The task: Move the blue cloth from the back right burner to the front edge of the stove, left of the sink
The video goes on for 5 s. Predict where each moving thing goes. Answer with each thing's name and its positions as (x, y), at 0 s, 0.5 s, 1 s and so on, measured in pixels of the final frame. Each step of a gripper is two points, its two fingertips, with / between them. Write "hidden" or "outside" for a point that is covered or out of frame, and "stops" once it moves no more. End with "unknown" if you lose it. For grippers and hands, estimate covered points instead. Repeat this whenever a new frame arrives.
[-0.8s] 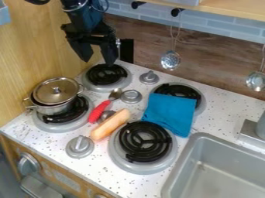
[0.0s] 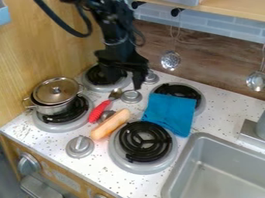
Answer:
blue cloth: (170, 113) (170, 113) (170, 113) (170, 113) (170, 114) (171, 115) (174, 120) (178, 124) (181, 140) (166, 153) (143, 158)
black robot gripper: (112, 83)/(137, 89) (126, 97)/(150, 105) (138, 105)/(162, 114) (147, 107)/(170, 116) (151, 110)/(174, 120) (155, 114)/(177, 123) (161, 120)/(175, 126) (167, 126)/(174, 129) (169, 141)/(174, 143) (151, 157)/(155, 160) (128, 162)/(133, 165)

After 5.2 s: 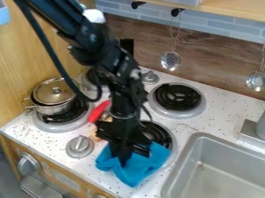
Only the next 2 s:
blue cloth: (133, 160) (120, 148) (116, 150) (121, 153) (129, 158)
toy hot dog: (110, 124) (107, 122) (104, 124) stops
black robot gripper: (118, 163)/(123, 166) (109, 151)/(114, 154) (107, 160)/(112, 163) (114, 157)/(121, 162) (128, 152)/(137, 160)

